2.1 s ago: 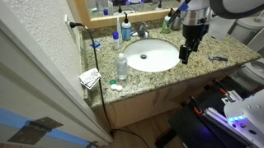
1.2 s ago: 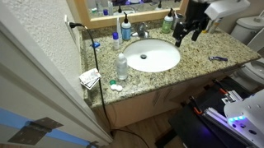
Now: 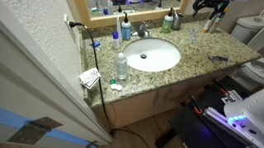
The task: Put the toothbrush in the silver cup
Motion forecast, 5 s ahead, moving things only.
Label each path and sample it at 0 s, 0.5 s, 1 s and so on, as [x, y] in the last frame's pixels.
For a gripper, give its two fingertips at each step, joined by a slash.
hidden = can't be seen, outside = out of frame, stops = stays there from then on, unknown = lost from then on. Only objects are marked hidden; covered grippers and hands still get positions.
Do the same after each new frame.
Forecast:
light blue toothbrush: [193, 36] [193, 36] [193, 36] [193, 36] [193, 36] [193, 36] [193, 36] [193, 36] [193, 35] [193, 31] [196, 24]
gripper: [209, 19]/[194, 17] [204, 19]/[191, 15] [206, 24]/[195, 19] [205, 30]/[194, 25] [202, 36]/[191, 32] [200, 38]/[190, 34] [197, 38]/[187, 35] [195, 36]/[190, 35] [194, 36]/[193, 36] [193, 34]/[191, 33] [199, 26]/[197, 25]

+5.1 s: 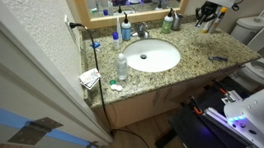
light blue toothbrush: [197, 23] [196, 13] [193, 8] [189, 2] [186, 1] [185, 3] [183, 7] [181, 11] [181, 14] [182, 16] [182, 16]
gripper: [198, 26]/[197, 26] [196, 16]/[194, 16] [192, 13]/[190, 12] [189, 3]/[188, 2] [186, 0]/outside [184, 4]/[184, 3] [183, 8]/[183, 7] [182, 13]/[181, 12] [182, 14]/[181, 13] [187, 14]/[184, 9] [202, 5]/outside

